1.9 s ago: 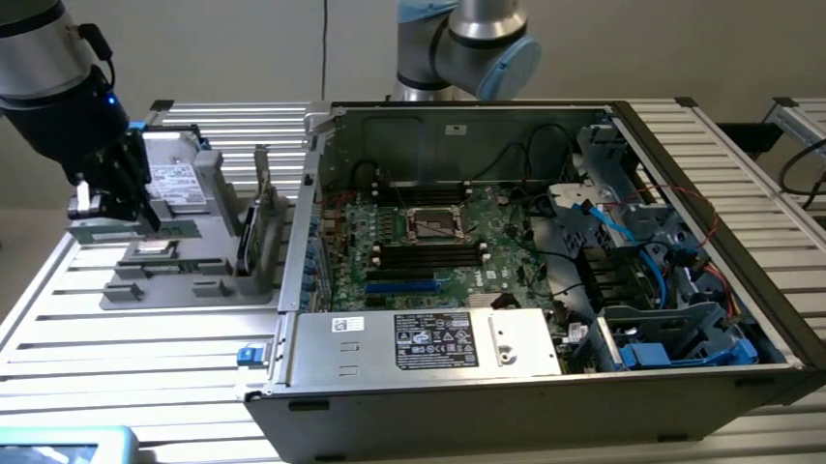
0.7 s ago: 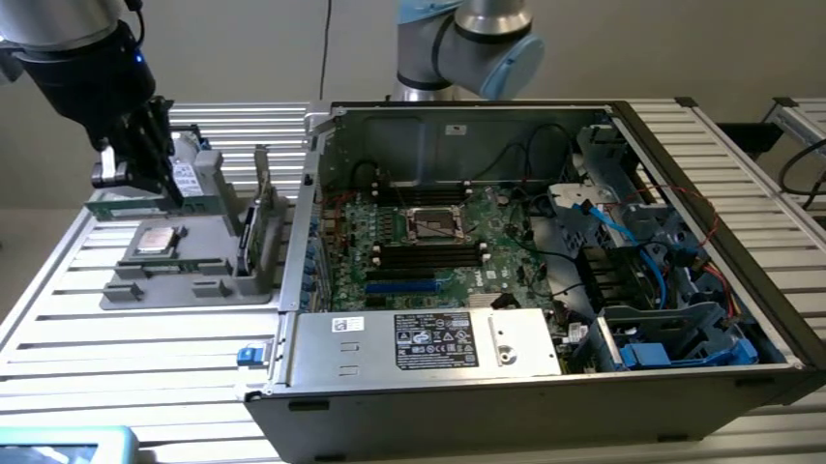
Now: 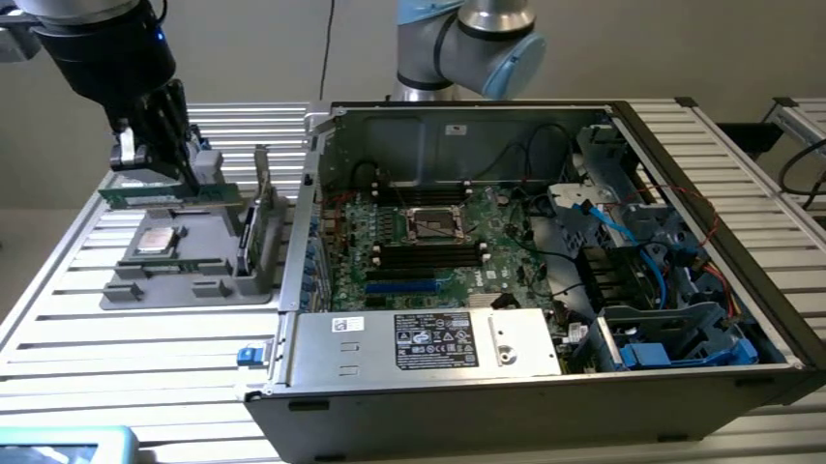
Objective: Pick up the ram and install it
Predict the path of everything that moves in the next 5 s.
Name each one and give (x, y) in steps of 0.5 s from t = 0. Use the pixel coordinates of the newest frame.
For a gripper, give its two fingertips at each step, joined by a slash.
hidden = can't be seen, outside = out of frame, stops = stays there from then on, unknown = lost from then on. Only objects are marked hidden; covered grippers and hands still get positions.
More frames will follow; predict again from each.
green RAM stick: (170, 195) (182, 187) (196, 179) (213, 174) (231, 170) (254, 169) (278, 169) (303, 168) (327, 168) (351, 168) (374, 168)
gripper: (190, 191)/(189, 194) (202, 183)/(202, 185) (218, 175)/(217, 177) (234, 168)/(234, 171) (253, 166)/(252, 168) (277, 165)/(277, 168) (301, 165)/(301, 167) (325, 164)/(325, 167) (348, 165)/(349, 167) (372, 164)/(372, 167) (395, 163)/(396, 166)

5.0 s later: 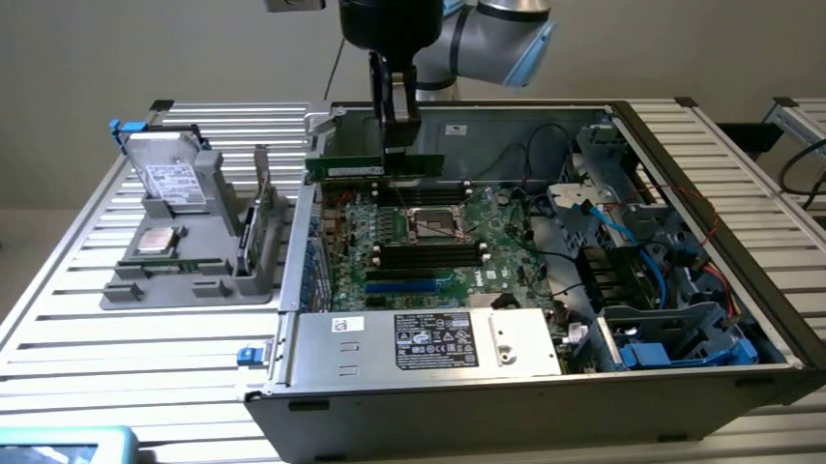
green RAM stick: (374, 168) (381, 167) (391, 165) (401, 161) (409, 160) (415, 160) (420, 159) (421, 160) (421, 163) (423, 166) (427, 168)
gripper: (395, 163)/(396, 166) (402, 163)/(402, 166) (412, 162)/(413, 164) (419, 156)/(420, 158) (426, 155)/(427, 157) (434, 157)/(435, 159) (437, 155)/(437, 157) (438, 155)/(439, 157) (437, 159)/(438, 161) (439, 162)/(440, 164) (443, 165)/(444, 167)

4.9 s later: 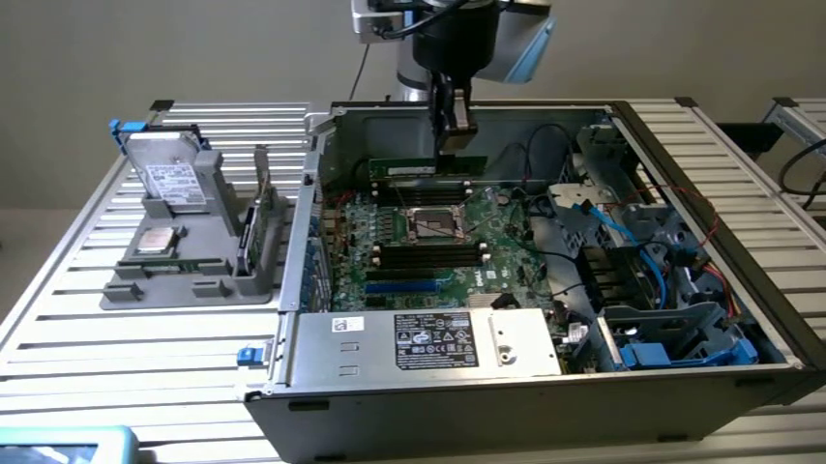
green RAM stick: (427, 168) (428, 171) (429, 174) (429, 179) (429, 183) (429, 187) (429, 191) (429, 195) (430, 198) (430, 202) (430, 206)
gripper: (443, 164)/(444, 166) (443, 168)/(444, 170) (443, 171)/(443, 173) (444, 176)/(444, 178) (444, 180)/(444, 182) (443, 185)/(444, 186) (443, 189)/(443, 191) (444, 193)/(444, 195) (443, 195)/(444, 197) (443, 199)/(444, 201) (443, 202)/(444, 205)

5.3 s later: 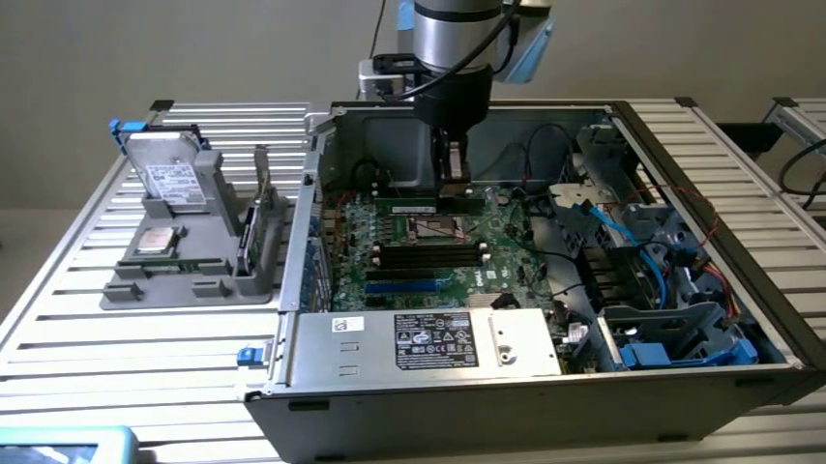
green RAM stick: (430, 208) (430, 212) (431, 217) (431, 222) (431, 226) (431, 230) (431, 231) stops
gripper: (443, 205)/(444, 207) (444, 209)/(444, 211) (444, 211)/(445, 213) (444, 217)/(445, 219) (445, 223)/(445, 225) (444, 227)/(445, 229) stops

